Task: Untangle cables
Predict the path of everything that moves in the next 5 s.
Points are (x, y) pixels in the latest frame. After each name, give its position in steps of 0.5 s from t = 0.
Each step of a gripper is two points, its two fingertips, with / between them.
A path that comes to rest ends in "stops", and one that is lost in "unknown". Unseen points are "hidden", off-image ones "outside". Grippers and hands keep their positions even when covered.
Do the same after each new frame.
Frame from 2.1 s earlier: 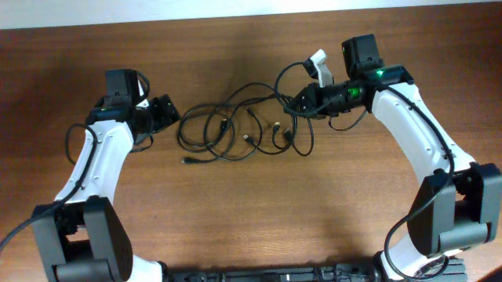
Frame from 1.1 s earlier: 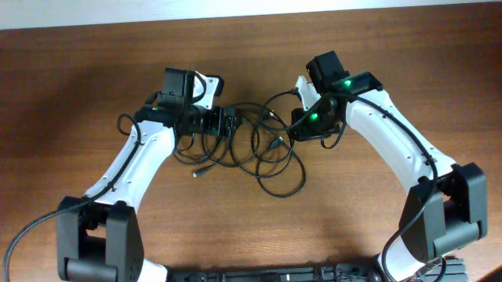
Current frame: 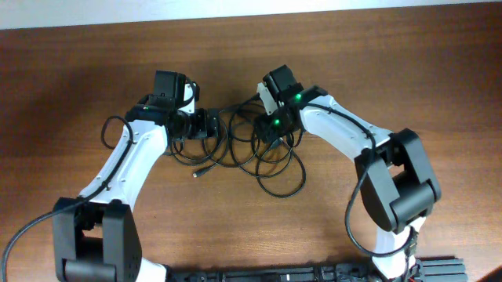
black cable with thick plugs: (235, 146) (234, 146) (237, 114) (247, 89) (283, 78) (383, 89) (439, 110) (439, 128) stops
thin black cable: (254, 155) (251, 158) (253, 142) (257, 130) (263, 126) (269, 125) stops
coiled black cable: (237, 137) (238, 139) (246, 127) (250, 117) (248, 112) stops
robot's left gripper: (185, 130)/(219, 125) (164, 132)/(198, 122) (158, 135)/(191, 124) stops
robot's right gripper: (258, 134)/(274, 127) (264, 136)/(265, 136) (247, 51)/(247, 50) (246, 26)/(246, 26) outside outside outside (483, 57)/outside (442, 62)/(473, 79) (466, 65)/(477, 70) outside

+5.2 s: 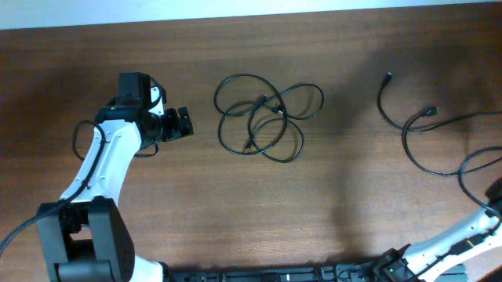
black cable with thick plugs: (439, 129) (435, 127) (426, 123) (423, 119) (419, 116) stops
thin black cable: (271, 125) (271, 125) (271, 125) (271, 125) (271, 125) (268, 128) (249, 60) (304, 51) (408, 71) (458, 106) (442, 106)
coiled black cable: (252, 110) (252, 110) (252, 110) (252, 110) (252, 110) (252, 110) (247, 88) (238, 98) (235, 103) stops
robot's right gripper: outside outside (378, 118)/(381, 119) (388, 90)/(407, 94) (317, 100)/(342, 99) (285, 147)/(291, 144) (244, 51)/(244, 51) outside outside (471, 64)/(493, 71) (385, 50)/(421, 67)

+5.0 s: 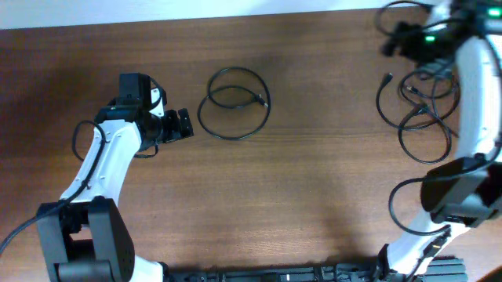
coiled black cable: (235, 103) (235, 103) (235, 103) (235, 103) (235, 103) (235, 103) (235, 103) (235, 103) (241, 115) (249, 131) (256, 146)
robot's right gripper: (377, 51)/(412, 66) (283, 95)/(317, 92) (247, 121)/(272, 111) (240, 118)/(261, 106) (234, 108)/(255, 93) (248, 84)/(277, 68) (245, 93)/(268, 82) (255, 104)/(274, 97) (276, 125)/(276, 125) (286, 146)/(298, 143) (283, 145)/(291, 144)

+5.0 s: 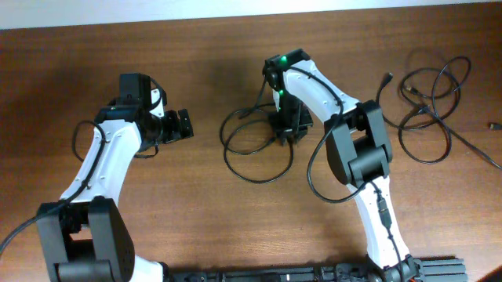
coiled black cable: (256, 146) (248, 145) (254, 122) (275, 100) (275, 100) (275, 100) (277, 106) (282, 120) (273, 102) (401, 83) (427, 83)
robot's right gripper: (283, 145)/(291, 144) (280, 150)/(280, 150) (291, 85)/(291, 85) (306, 43)/(307, 43) (264, 72)/(287, 65) (256, 122)/(271, 106) (256, 122)/(270, 107) (266, 135)/(266, 135) (273, 61)/(273, 60) (473, 2)/(473, 2) (432, 36)/(436, 36)

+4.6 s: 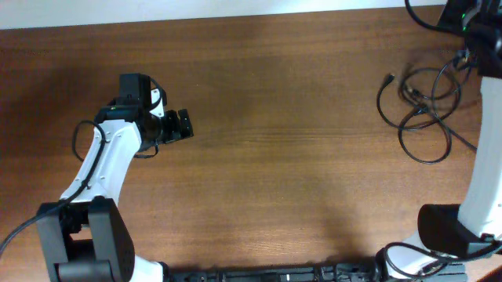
coiled black cable: (433, 79) (426, 84) stops
robot's left gripper: (158, 140)/(192, 129) (158, 140)/(192, 129) (159, 138)/(192, 128) (194, 120)/(229, 121) (160, 162)/(197, 158) (168, 178)/(204, 174) (152, 167)/(192, 166) (144, 165)/(186, 163) stops
robot's right gripper: (470, 10)/(471, 10) (425, 34)/(442, 37) (392, 32)/(440, 41) (326, 51)/(364, 53) (329, 115)/(368, 115) (334, 149)/(372, 150) (351, 151)/(394, 147) (353, 153)/(396, 149) (345, 153)/(387, 148) (354, 144)/(398, 137) (361, 153)/(405, 145)

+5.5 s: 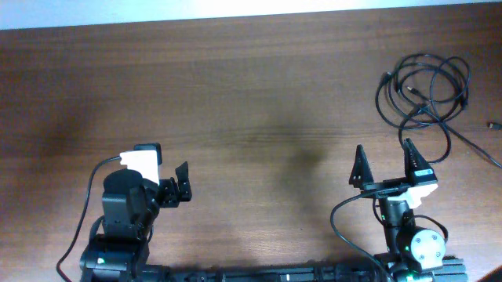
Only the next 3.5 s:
robot's left gripper: (144, 166)/(186, 164) (144, 166)/(186, 164) (144, 166)/(186, 164) (144, 166)/(186, 164) (144, 166)/(186, 164) (144, 166)/(185, 165) (140, 156)/(182, 157) (134, 161)/(178, 160)
robot's right gripper: (362, 145)/(405, 139) (349, 156)/(389, 151) stops

